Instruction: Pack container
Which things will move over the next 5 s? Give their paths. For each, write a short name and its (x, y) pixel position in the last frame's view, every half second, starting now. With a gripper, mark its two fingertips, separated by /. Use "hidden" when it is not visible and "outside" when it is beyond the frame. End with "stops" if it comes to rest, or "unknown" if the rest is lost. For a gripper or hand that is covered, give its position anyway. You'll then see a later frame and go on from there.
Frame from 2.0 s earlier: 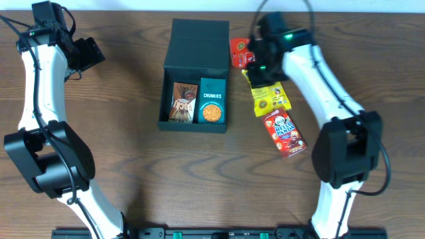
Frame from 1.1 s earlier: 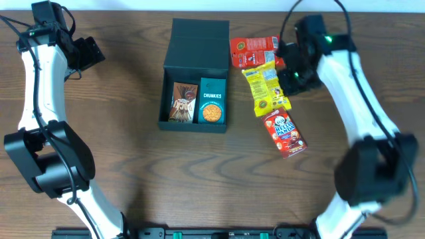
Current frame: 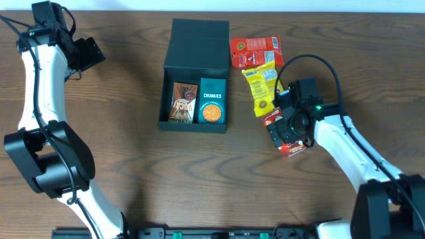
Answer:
red Hello Panda box: (284, 133) (284, 133) (285, 132) (280, 116) (248, 88) (219, 96) (210, 98) stops
robot's right gripper: (274, 135)/(302, 123) (272, 139)/(299, 127) (275, 138)/(296, 128) (270, 115)/(291, 108) (234, 91)/(255, 83) (201, 100)/(221, 96) (200, 98)/(226, 98) (204, 85)/(204, 85) (204, 97)/(204, 97) (208, 100)/(208, 100) (247, 53)/(247, 53)

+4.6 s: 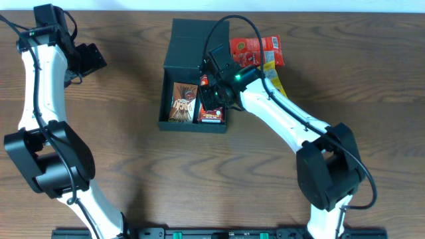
yellow snack bag: (267, 90) (267, 90) (267, 90) (267, 90) (265, 86) (261, 47) (203, 69) (182, 91) (181, 97) stops
robot's right gripper: (208, 100)/(208, 100) (266, 43)/(266, 43) (272, 69)/(295, 68) (262, 82)/(280, 80) (267, 83)/(268, 83) (265, 34)/(266, 34) (192, 69)/(194, 70) (185, 87)/(187, 88) (171, 81)/(201, 90) (213, 36)/(244, 36) (249, 47)/(277, 35)

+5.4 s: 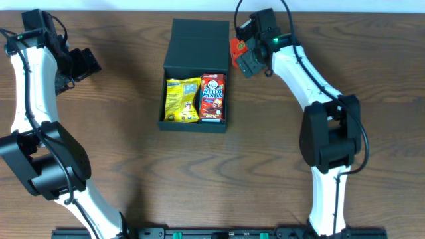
red snack bag: (256, 52) (256, 51) (260, 48) (262, 47) (266, 44) stops
robot's right gripper: (244, 65)/(268, 48) (239, 70)/(260, 53) (250, 58)/(250, 58) (240, 61)/(264, 45) (246, 51)/(271, 36) (252, 53)/(258, 49) (256, 51)/(256, 51) (272, 7)/(272, 7) (282, 33)/(282, 33) (277, 52)/(277, 52) (275, 66)/(275, 66)

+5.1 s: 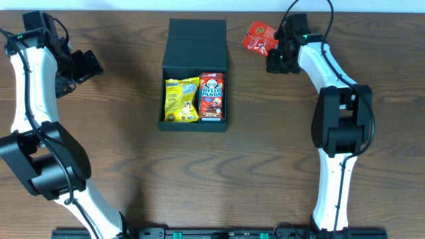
red snack bag: (269, 44) (269, 44) (269, 44) (270, 46) (264, 56) (256, 69) (255, 74) (258, 45) (204, 64) (187, 78) (184, 88)
robot's right gripper: (272, 67)/(272, 67) outside (263, 17)/(290, 18) (267, 34)/(290, 38) (252, 50)/(273, 49) (247, 61)/(255, 59) (251, 61)/(251, 61) (257, 18)/(257, 18) (209, 45)/(210, 46) (177, 71)/(178, 72) (186, 81)/(186, 82)

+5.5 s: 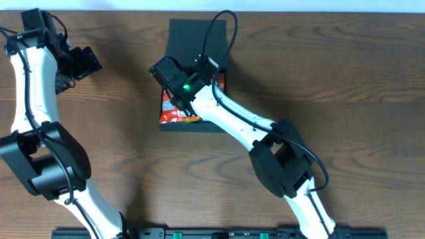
robot's left gripper: (71, 84)/(98, 68) (71, 85)/(99, 69) (108, 67)/(133, 55) (145, 67)/(145, 67) (152, 97)/(153, 97) (162, 97)/(163, 97) (162, 97)/(163, 96) (162, 97)/(163, 96) (162, 97)/(163, 96) (157, 85)/(158, 85) (147, 63)/(148, 63)
robot's right gripper: (183, 74)/(200, 88) (172, 41)/(204, 56) (253, 27)/(276, 30) (277, 51)/(277, 51) (250, 65)/(250, 65) (238, 65)/(240, 66) (236, 66)/(236, 66) (230, 61)/(230, 61) (225, 58)/(225, 58) stops

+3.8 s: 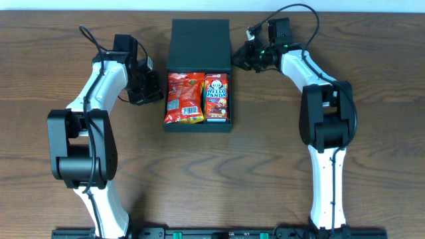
dark green box with hinged lid: (199, 76) (197, 75) (196, 75) (196, 74) (196, 76) (195, 75) (195, 69) (195, 65) (193, 64) (193, 64) (192, 86)
robot's left gripper: (162, 97)/(163, 96) (162, 96)/(162, 96) (144, 65)/(145, 64) (156, 69)/(157, 69) (166, 65)/(166, 65) (165, 63)/(165, 62) (165, 55)/(165, 55) (165, 49)/(166, 48) (165, 41)/(165, 40) (168, 40)/(168, 40) (169, 50)/(170, 50)
robot's right gripper: (227, 58)/(227, 58) (224, 58)/(224, 58) (225, 58)/(225, 58) (225, 59)/(225, 59) (222, 66)/(222, 66) (221, 66)/(221, 66) (220, 62)/(220, 62) (220, 57)/(220, 57) (222, 48)/(222, 48) (222, 46)/(222, 46) (222, 43)/(222, 43)

